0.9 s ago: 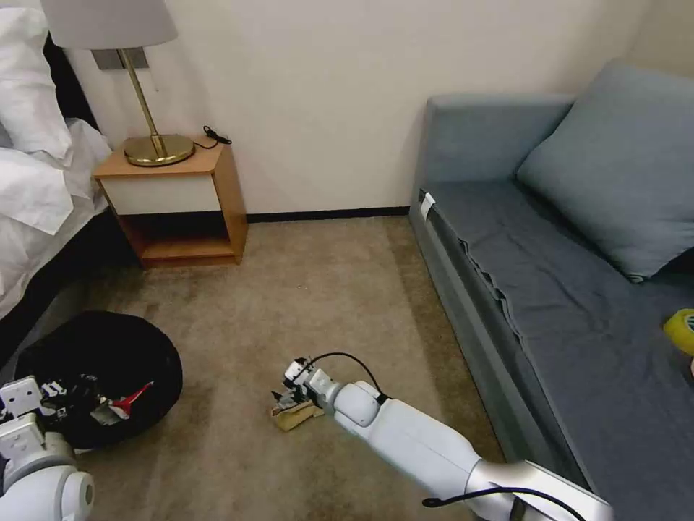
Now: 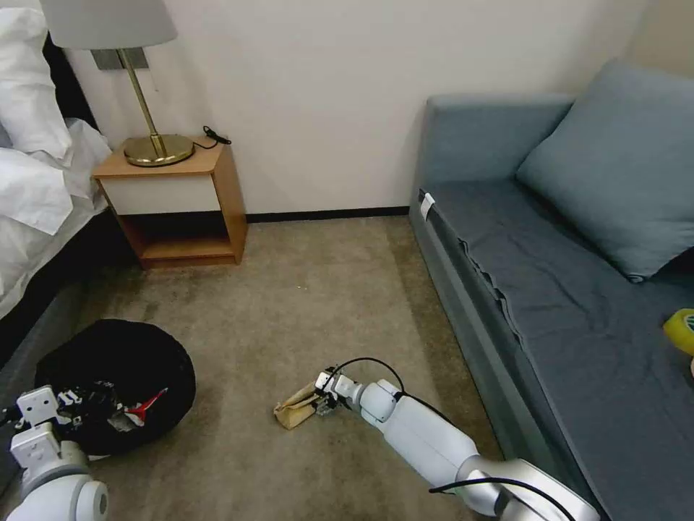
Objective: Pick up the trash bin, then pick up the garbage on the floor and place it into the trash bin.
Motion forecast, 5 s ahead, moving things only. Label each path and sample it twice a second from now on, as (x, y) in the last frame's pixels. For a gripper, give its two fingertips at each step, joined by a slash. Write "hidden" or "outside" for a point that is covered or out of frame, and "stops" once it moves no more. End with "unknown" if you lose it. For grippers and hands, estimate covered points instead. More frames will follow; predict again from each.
white trash bin with black liner: (115, 388) (111, 388) (108, 387) (108, 384) (124, 377) (140, 369) (159, 373) (179, 371) (185, 367) (180, 365) (170, 359)
crumpled brown paper: (299, 406) (296, 408) (299, 400) (295, 382) (229, 338) (164, 295) (199, 327) (192, 339) (182, 340) (177, 359) (181, 373)
robot's left gripper: (52, 385)/(55, 384) (46, 385)/(49, 384) (49, 384)/(51, 383) (41, 382)/(43, 380) (50, 378)/(53, 377) (77, 364)/(79, 363) (99, 366)/(101, 365) (121, 367)/(123, 366) (128, 362)/(130, 361) (124, 359)/(126, 359) (114, 366)/(116, 364)
robot's right gripper: (329, 371)/(313, 403) (319, 383)/(309, 411) (316, 390)/(312, 400) (318, 378)/(318, 378) (292, 300)/(292, 300) (182, 295)/(182, 296) (205, 335)/(205, 335) (213, 347)/(213, 347) (200, 339)/(194, 345) (223, 315)/(199, 340) (303, 255)/(266, 274)

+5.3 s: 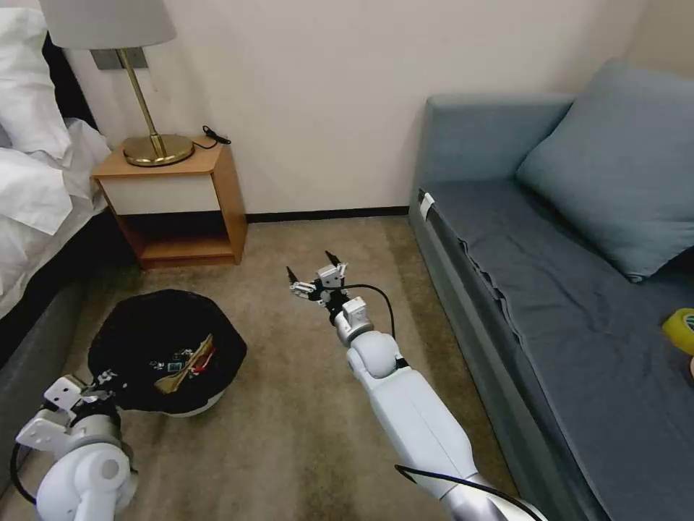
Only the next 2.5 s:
white trash bin with black liner: (167, 353) (159, 364) (152, 372) stops
robot's left gripper: (104, 371)/(106, 369) (98, 380)/(103, 374) (57, 401)/(91, 376) (6, 373)/(73, 347) (71, 319)/(131, 313) (96, 318)/(153, 315)
robot's right gripper: (328, 254)/(291, 269) (338, 259)/(302, 275) (349, 265)/(313, 279) (366, 258)/(331, 268) (397, 272)/(364, 273) (403, 275)/(370, 273)

